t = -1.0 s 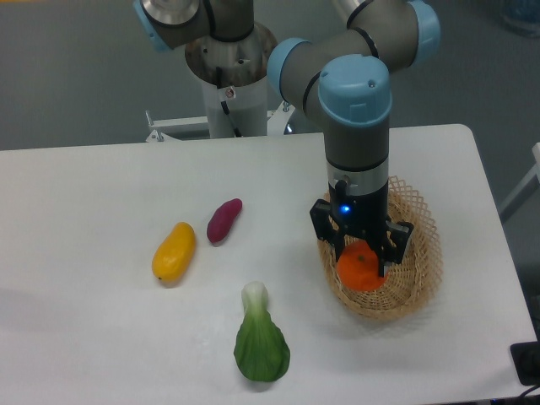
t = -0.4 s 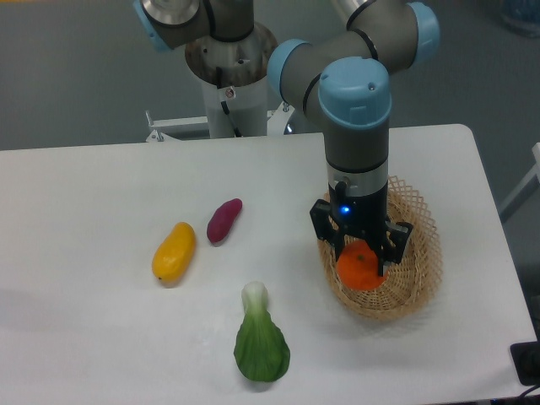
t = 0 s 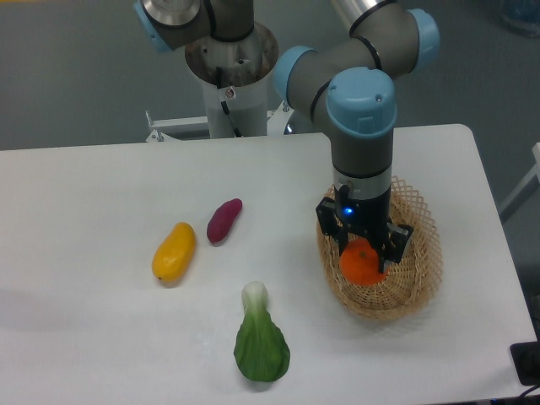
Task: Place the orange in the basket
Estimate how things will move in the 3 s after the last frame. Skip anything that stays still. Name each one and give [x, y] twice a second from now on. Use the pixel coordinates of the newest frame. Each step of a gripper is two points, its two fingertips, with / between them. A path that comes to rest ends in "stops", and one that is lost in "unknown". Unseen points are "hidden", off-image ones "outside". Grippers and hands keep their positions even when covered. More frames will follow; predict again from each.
orange: [363, 262] [373, 255] [370, 246] [367, 248] [367, 251] stops
gripper: [374, 270]/[342, 257] [385, 262]/[359, 247] [384, 249]/[358, 237] [381, 252]/[353, 239] [392, 254]/[350, 236] [405, 255]/[358, 238] [404, 251]/[358, 233]

